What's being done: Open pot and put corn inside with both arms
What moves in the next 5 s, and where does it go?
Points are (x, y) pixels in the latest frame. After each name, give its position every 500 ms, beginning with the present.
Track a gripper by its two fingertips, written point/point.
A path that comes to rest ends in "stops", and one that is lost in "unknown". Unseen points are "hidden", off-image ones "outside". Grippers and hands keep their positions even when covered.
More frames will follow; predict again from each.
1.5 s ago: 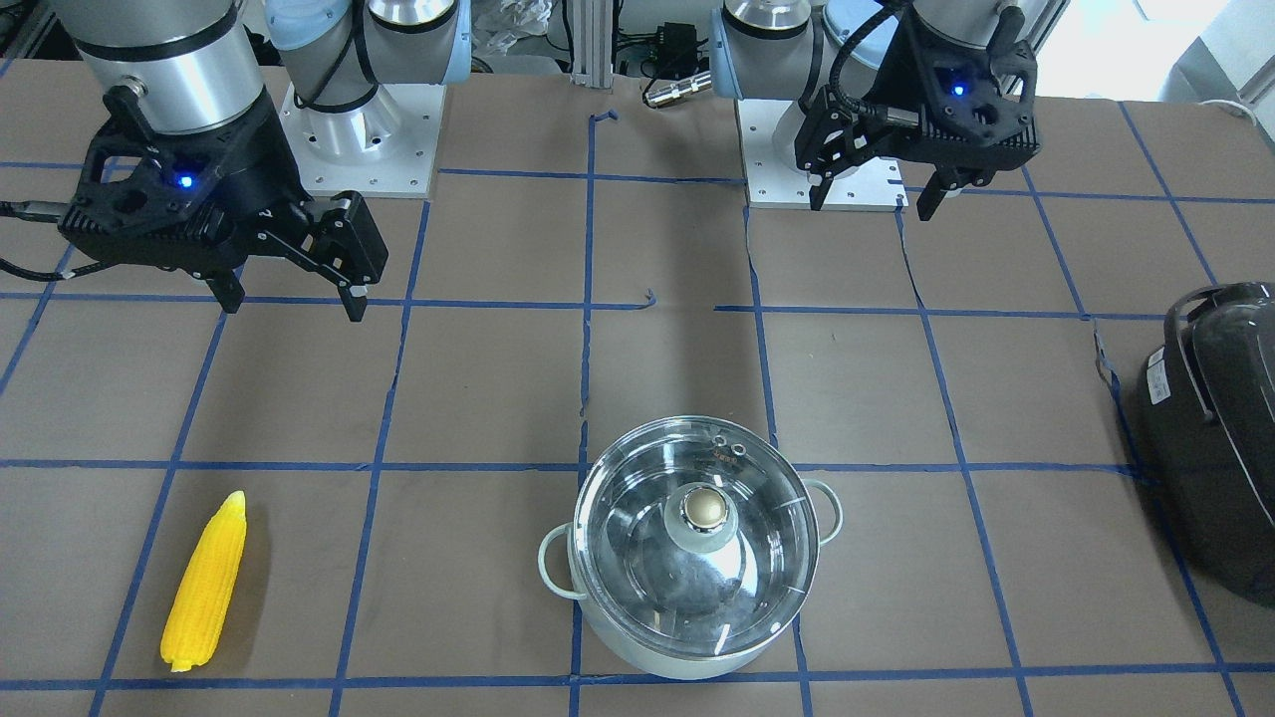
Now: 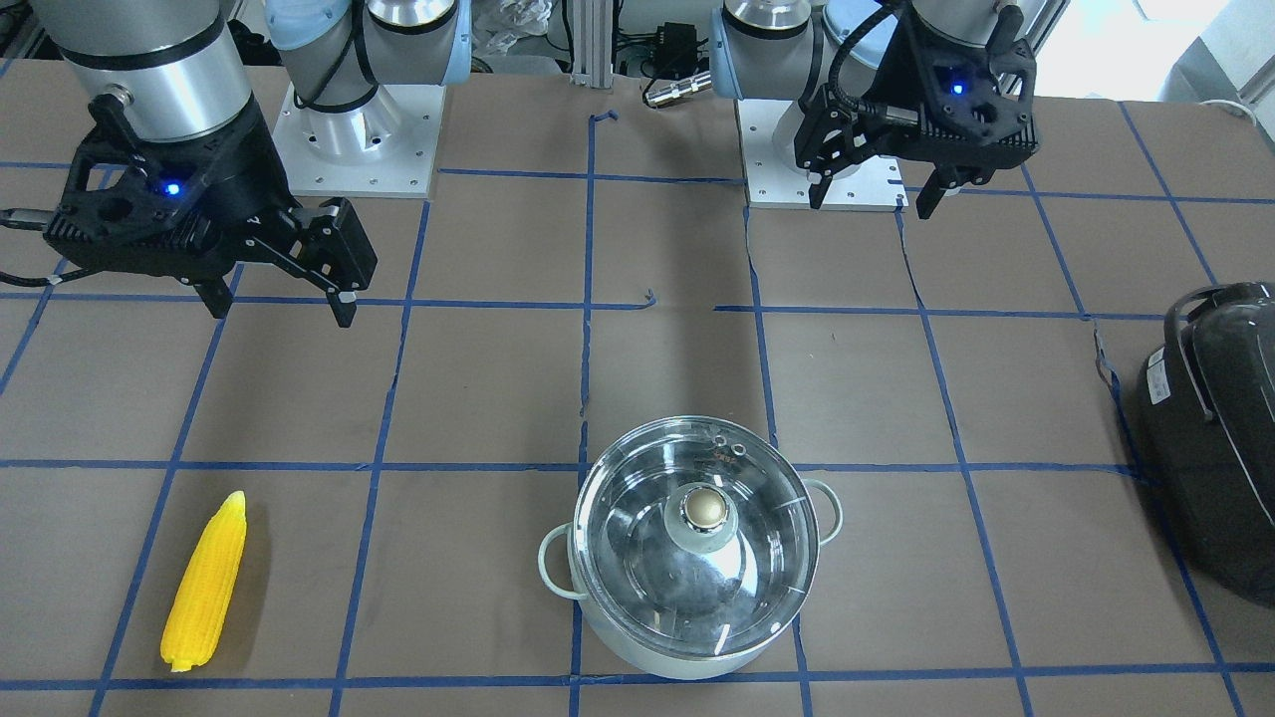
glass pot lid: (695, 532) (695, 532) (695, 532) (695, 532) (695, 532) (695, 532) (695, 532) (694, 532) (692, 534) (712, 530) (749, 525)
robot's left gripper: (915, 213)/(817, 204) (917, 213)/(819, 205) (918, 214)/(820, 205) (910, 241)/(813, 236) (835, 352)/(739, 352) (762, 441)/(669, 444) (745, 498)/(655, 502) (733, 509)/(660, 513) (719, 511)/(671, 514) (728, 501)/(677, 504) (793, 489)/(740, 490)
robot's right gripper: (345, 320)/(230, 312) (345, 320)/(230, 312) (343, 321)/(227, 312) (334, 323)/(219, 314) (322, 326)/(207, 316) (313, 328)/(199, 317) (304, 333)/(189, 321) (304, 336)/(190, 324) (299, 336)/(184, 324) (276, 327)/(157, 311) (224, 375)/(108, 355)

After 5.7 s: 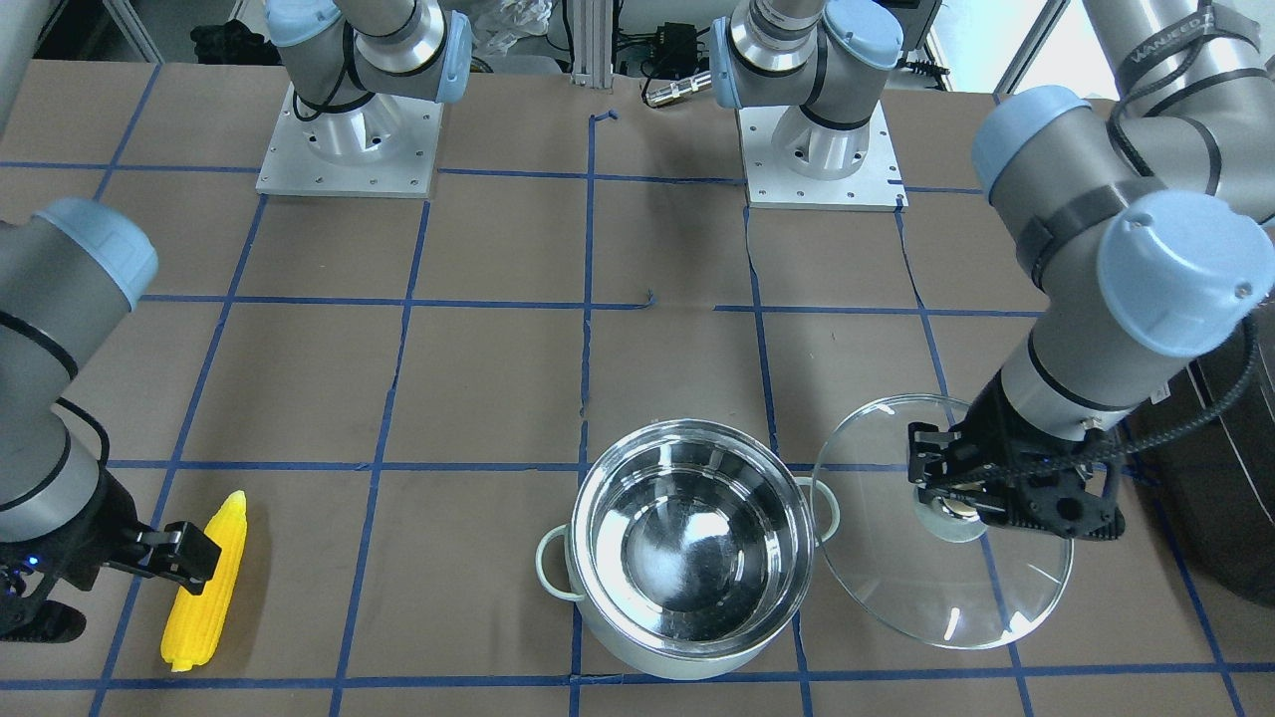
glass pot lid: (942, 520) (979, 514) (1004, 508) (994, 499) (984, 490) stops
yellow corn cob: (205, 582) (205, 582) (214, 580) (247, 575) (281, 569) (372, 555) (575, 526) (659, 521) (664, 533) (669, 545) (675, 555)
robot's left gripper: (973, 499)/(922, 493) (1049, 511)/(1003, 503) (1026, 487)/(987, 482) (1007, 468)/(969, 463) (1041, 465)/(968, 454) (1081, 418)/(992, 397) (1047, 325)/(945, 305) (972, 294)/(869, 280) (960, 285)/(859, 274) (949, 276)/(851, 277) (943, 272)/(844, 273)
robot's right gripper: (188, 573)/(83, 568) (214, 620)/(122, 620) (236, 600)/(154, 601) (220, 600)/(179, 601) (202, 596)/(170, 597) (378, 568)/(345, 572) (594, 526)/(562, 531) (694, 515)/(664, 516) (688, 526)/(659, 526) (697, 527)/(650, 528) (720, 522)/(631, 525)

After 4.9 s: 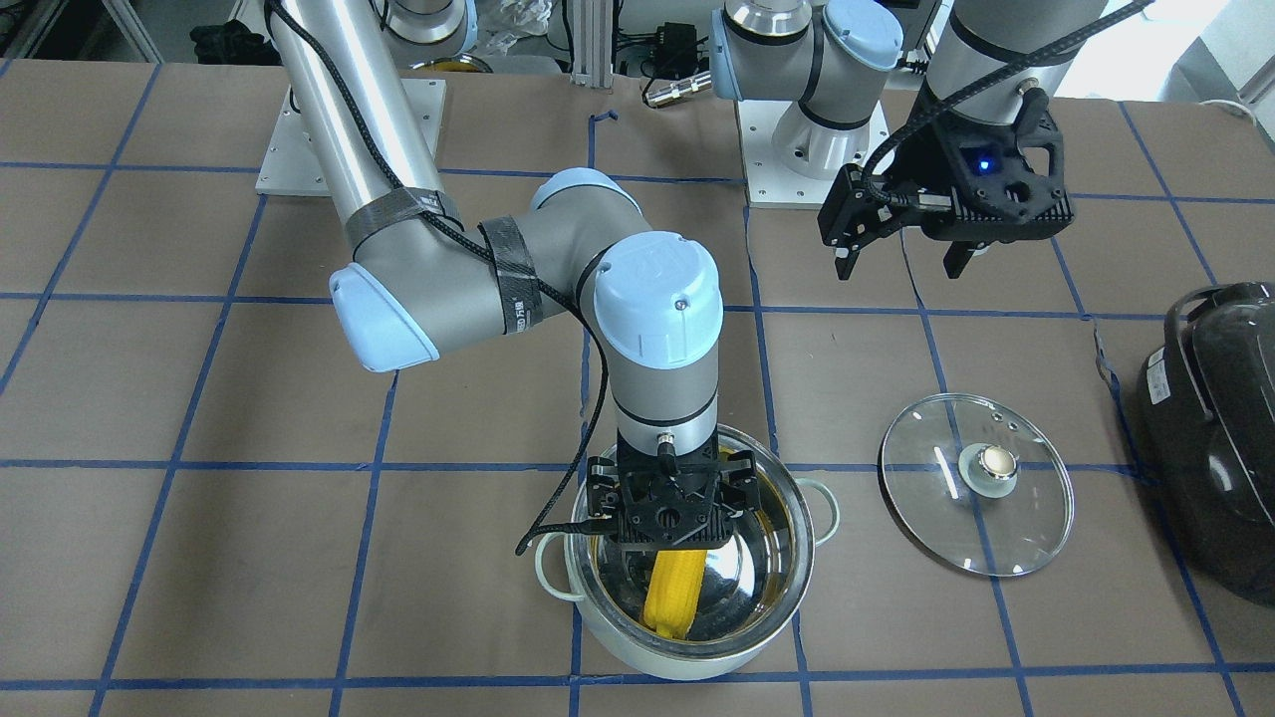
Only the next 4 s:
robot's right gripper: (719, 523)/(633, 526) (649, 479)/(546, 485) (428, 371)/(308, 371) (352, 282)/(231, 281) (369, 262)/(252, 263) (375, 267)/(258, 271) (375, 266)/(257, 270) (370, 262)/(252, 264) (369, 257)/(250, 260)

